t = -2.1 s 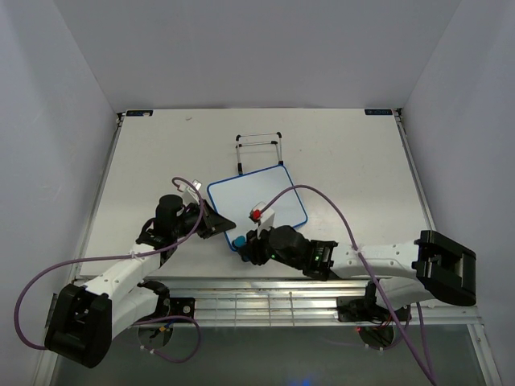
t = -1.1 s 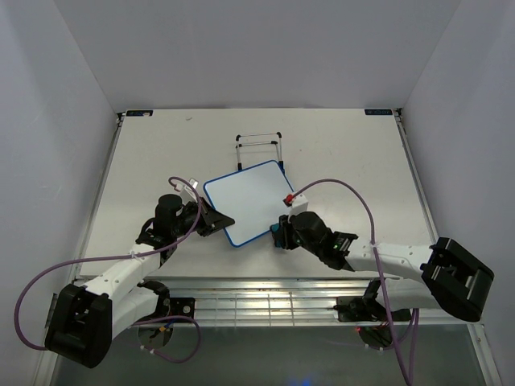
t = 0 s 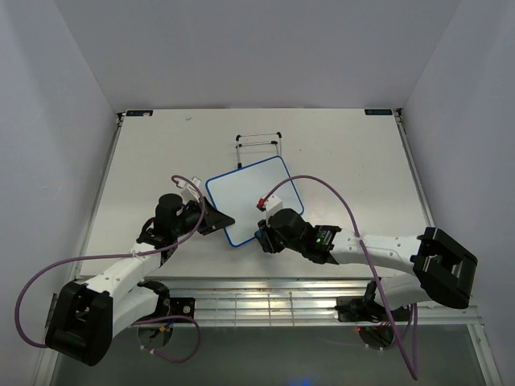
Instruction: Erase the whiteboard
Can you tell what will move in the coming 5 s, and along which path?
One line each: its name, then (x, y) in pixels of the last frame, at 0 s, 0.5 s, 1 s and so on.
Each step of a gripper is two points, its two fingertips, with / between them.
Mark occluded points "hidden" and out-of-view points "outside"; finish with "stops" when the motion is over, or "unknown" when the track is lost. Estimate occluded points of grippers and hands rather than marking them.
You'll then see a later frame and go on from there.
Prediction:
blue bone-shaped eraser: (263, 239) (267, 237) (258, 242) (275, 227) (260, 224) (250, 223) (276, 201) (311, 200) (333, 209) (339, 216) (339, 216)
robot's right gripper: (262, 238)/(267, 235) (271, 233)/(276, 230) (257, 243)/(261, 239) (275, 227)/(280, 224) (269, 220)/(274, 217) (245, 224)/(250, 220) (269, 196)/(274, 194) (303, 196)/(308, 195) (333, 209)/(339, 209) (334, 215)/(347, 215) (337, 206)/(355, 206)

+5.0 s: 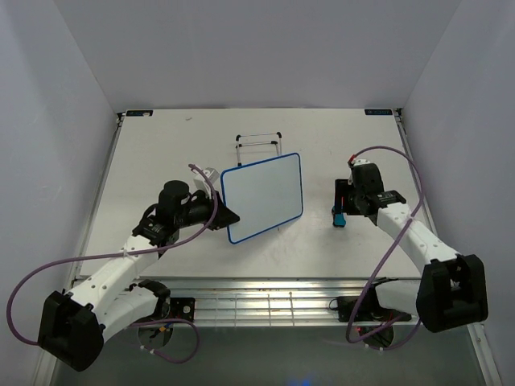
blue-framed whiteboard: (263, 196) (282, 160) (273, 134) (260, 126) (257, 133) (259, 139) (259, 141) (254, 143) (260, 143) stops
robot's left gripper: (238, 216)/(239, 216) (252, 183)/(252, 184) (245, 142)/(246, 142) (227, 140)/(227, 140) (225, 150)/(225, 150) (226, 148)/(226, 149) (226, 152)/(226, 152) (220, 153)/(220, 155) (228, 154)/(228, 156) (228, 155)/(229, 157) (223, 150)/(227, 159)
robot's right gripper: (337, 207)/(354, 207) (342, 198)/(362, 198) (342, 202)/(361, 200) (342, 205)/(360, 204) (341, 204)/(359, 202) (339, 206)/(356, 203) stops

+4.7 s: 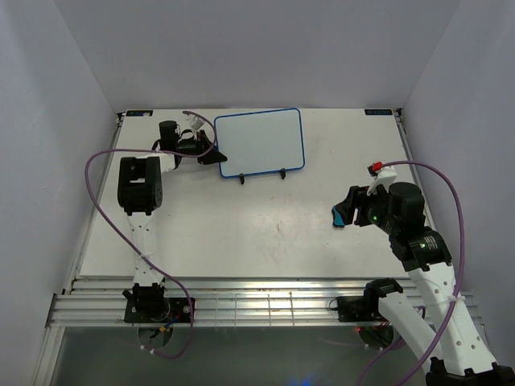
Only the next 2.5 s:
robot's left gripper: (225, 154)/(227, 158) (218, 144)/(225, 153) (170, 124)/(190, 122) (155, 162)/(184, 159) (146, 191)/(175, 188) (145, 191)/(174, 188)
robot's right gripper: (337, 205)/(353, 202) (336, 205)/(353, 202) (337, 200)/(362, 198) (351, 194)/(379, 193) (360, 199)/(390, 198) (365, 200)/(396, 200)

